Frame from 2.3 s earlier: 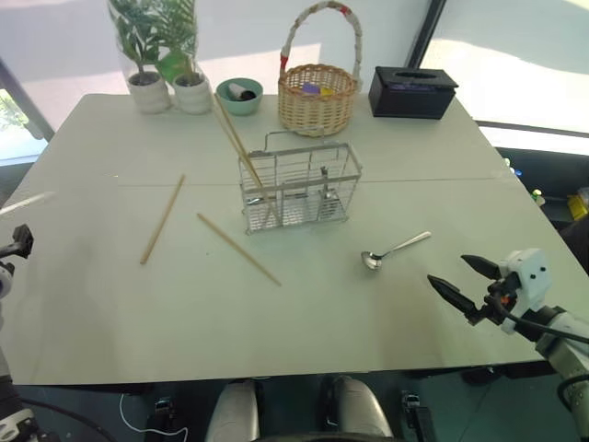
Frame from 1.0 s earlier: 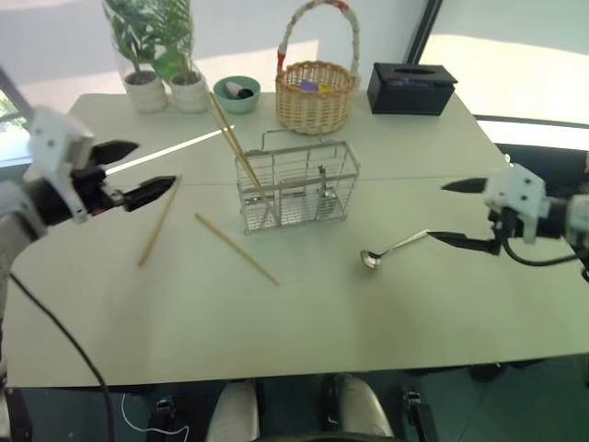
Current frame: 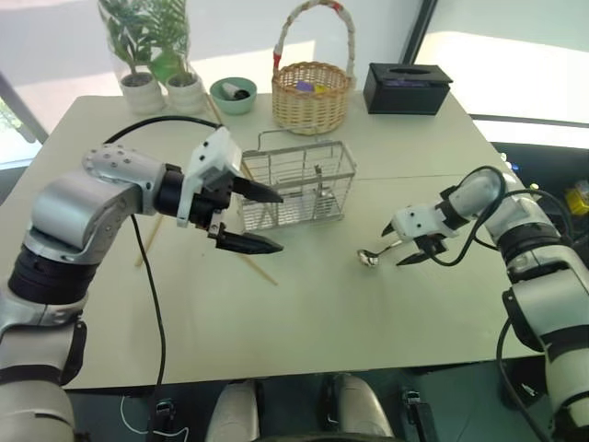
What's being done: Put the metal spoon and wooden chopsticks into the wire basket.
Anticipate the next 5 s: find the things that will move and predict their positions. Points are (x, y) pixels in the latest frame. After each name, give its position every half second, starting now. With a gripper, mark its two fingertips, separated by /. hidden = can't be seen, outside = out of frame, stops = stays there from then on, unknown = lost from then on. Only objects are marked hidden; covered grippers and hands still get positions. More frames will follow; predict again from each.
metal spoon: (394, 250) (390, 251) (391, 219) (378, 125) (336, 103) (319, 145) (318, 179) stops
left gripper: (283, 249)/(283, 201) (283, 250)/(283, 203) (277, 236)/(275, 190) (269, 209)/(261, 165) (263, 193)/(252, 149) (260, 182)/(246, 139) (220, 145)/(194, 110) (178, 155)/(156, 141) (175, 195)/(153, 194) (175, 208)/(159, 207) (165, 203)/(157, 203)
right gripper: (396, 265)/(381, 236) (387, 257)/(383, 247) (387, 221)/(387, 217) (378, 135)/(377, 132) (335, 112)/(337, 108) (311, 116)/(331, 98) (324, 156)/(341, 108) (333, 207)/(340, 149) (334, 243)/(340, 189) (335, 252)/(343, 199) (339, 250)/(345, 198)

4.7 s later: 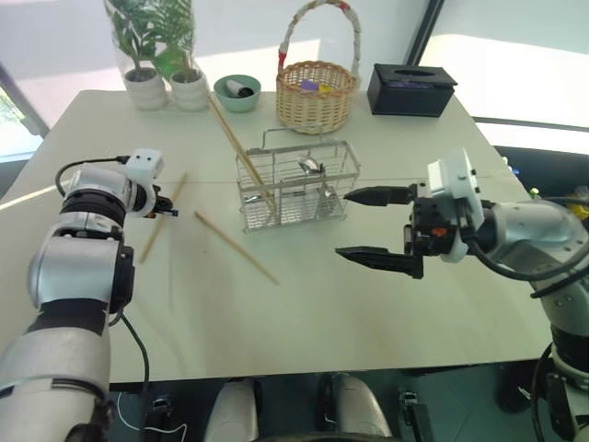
wooden chopstick: (164, 217) (169, 173) (193, 67) (241, 62) (269, 115) (278, 160) stops
wooden chopstick: (238, 250) (238, 250) (238, 250) (238, 250) (238, 250) (238, 250) (238, 250) (236, 251) (230, 254) (206, 229) (150, 102)
left gripper: (171, 207)/(163, 206) (172, 159)/(164, 158) (190, 47)/(182, 45) (242, 36)/(236, 33) (280, 89)/(261, 85) (256, 63)/(215, 57) (186, 69)/(144, 67) (197, 176)/(160, 177) (201, 203)/(182, 203) (180, 190)/(172, 189) (95, 83)/(88, 81)
right gripper: (335, 250)/(343, 197) (339, 249)/(347, 197) (342, 245)/(352, 196) (341, 239)/(355, 192) (341, 234)/(358, 188) (345, 232)/(361, 187) (345, 232)/(360, 186) (337, 232)/(352, 186) (336, 230)/(352, 184) (336, 228)/(354, 183) (340, 225)/(359, 182)

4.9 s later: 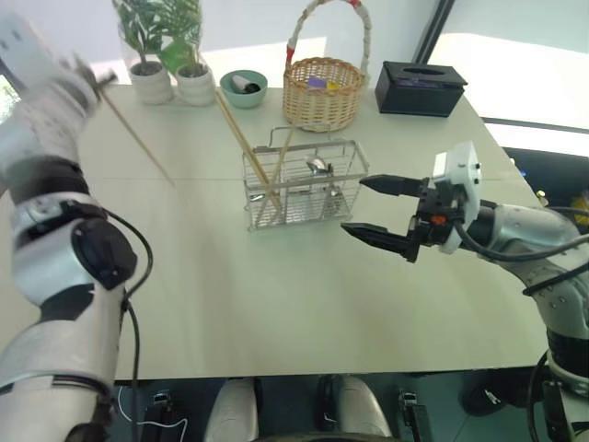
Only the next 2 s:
wooden chopstick: (127, 125) (243, 9) (272, 78) (283, 158) (277, 160)
left gripper: (95, 83)/(88, 81) outside (279, 2)/(273, 0) (296, 91)/(273, 77) (225, 109)/(197, 68)
right gripper: (341, 225)/(359, 181) (339, 226)/(359, 183) (343, 222)/(364, 180) (344, 215)/(366, 174) (359, 201)/(383, 163)

